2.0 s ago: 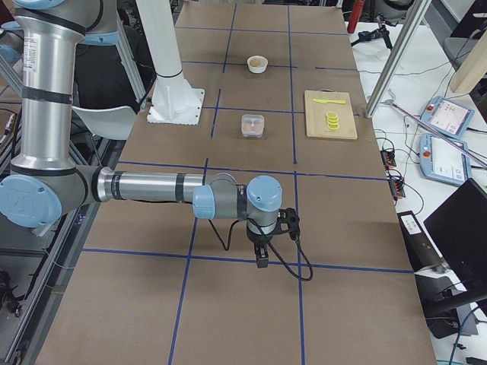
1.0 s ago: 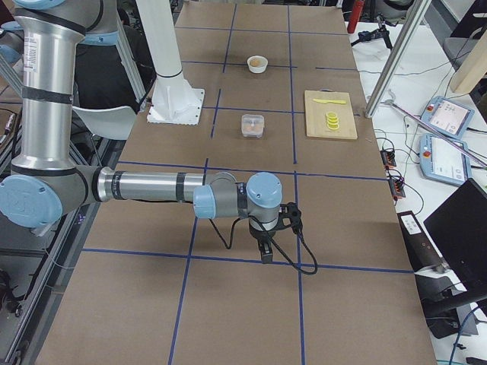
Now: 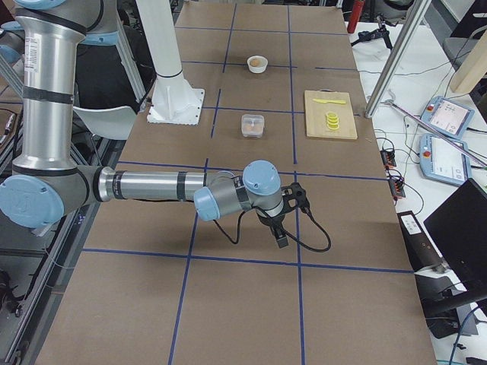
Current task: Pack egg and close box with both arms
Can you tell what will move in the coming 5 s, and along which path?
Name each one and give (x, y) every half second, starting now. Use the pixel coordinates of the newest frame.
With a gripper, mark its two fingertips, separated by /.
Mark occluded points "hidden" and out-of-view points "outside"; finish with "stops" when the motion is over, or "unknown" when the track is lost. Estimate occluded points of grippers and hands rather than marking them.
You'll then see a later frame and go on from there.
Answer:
robot's left gripper: outside outside (292, 1)/(285, 6) (287, 16)/(283, 21) (276, 36)/(275, 40) (268, 50)/(267, 54) (261, 57)/(260, 62) (258, 59)/(258, 64) (256, 61)/(256, 66) stops

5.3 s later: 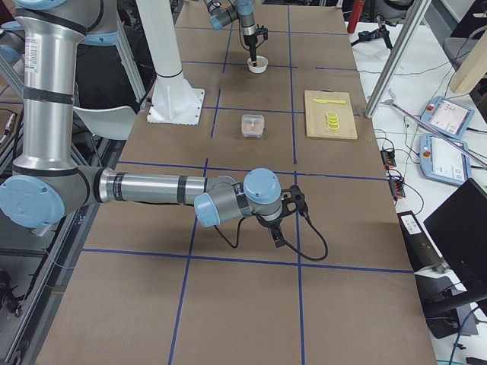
brown egg: (256, 62) (256, 63) (255, 64) (254, 64) (254, 65) (254, 65) (258, 65) (265, 65) (270, 67) (267, 79) (264, 91)
robot's left gripper: (255, 63)/(255, 69) (256, 64)/(256, 70) (257, 65)/(256, 70) (254, 66)/(254, 72) (253, 68)/(252, 73) (253, 68)/(252, 73) (256, 65)/(255, 70) (263, 62)/(261, 66) (271, 72)/(270, 74) (268, 85)/(266, 86) (265, 99)/(263, 101)

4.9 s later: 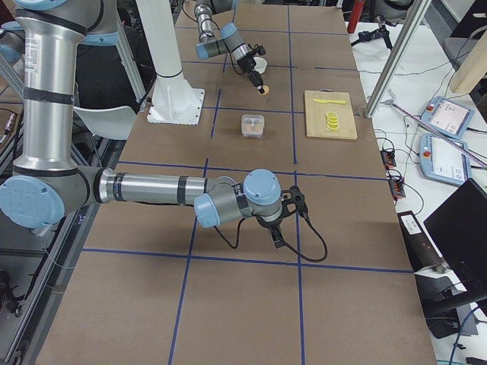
brown egg: (264, 90) (261, 98) (259, 105) (256, 111) (253, 113) (251, 116) (251, 117) (251, 119) stops
robot's left gripper: (265, 98)/(263, 100) (264, 106)/(261, 108) (261, 109)/(257, 112) (258, 115)/(253, 118) (255, 117)/(250, 120) (254, 118)/(249, 121) (253, 119)/(248, 122) (252, 119)/(248, 122) (253, 118)/(247, 122) (253, 117)/(246, 121) (251, 110)/(241, 113)

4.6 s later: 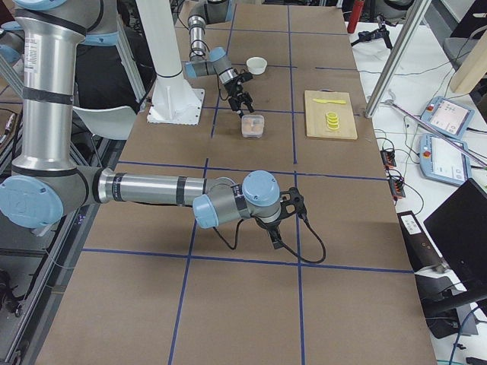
robot's left gripper: (252, 114)/(243, 119) (252, 107)/(242, 110) (261, 90)/(252, 94) (284, 58)/(278, 66) (294, 30)/(287, 40) outside/(289, 5) outside stops
robot's right gripper: (268, 217)/(277, 242) (268, 217)/(277, 242) (269, 216)/(278, 241) (274, 204)/(280, 230) (275, 182)/(277, 206) (269, 161)/(269, 184) (256, 149)/(257, 168) (246, 142)/(246, 159) (251, 125)/(250, 140) (255, 105)/(253, 119) (265, 105)/(264, 119)

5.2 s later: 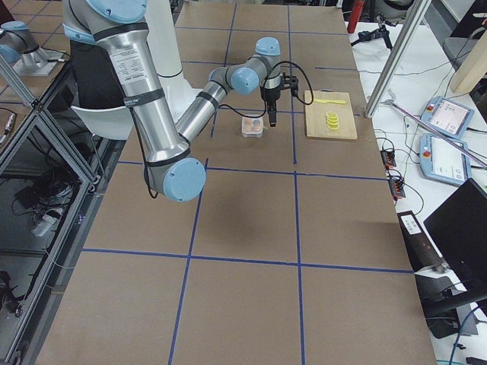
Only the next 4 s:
robot's right gripper: (270, 111)/(271, 125) (279, 148)/(286, 165) (256, 208)/(264, 231) (236, 230)/(239, 257) (236, 232)/(238, 258) (238, 230)/(241, 257) stops

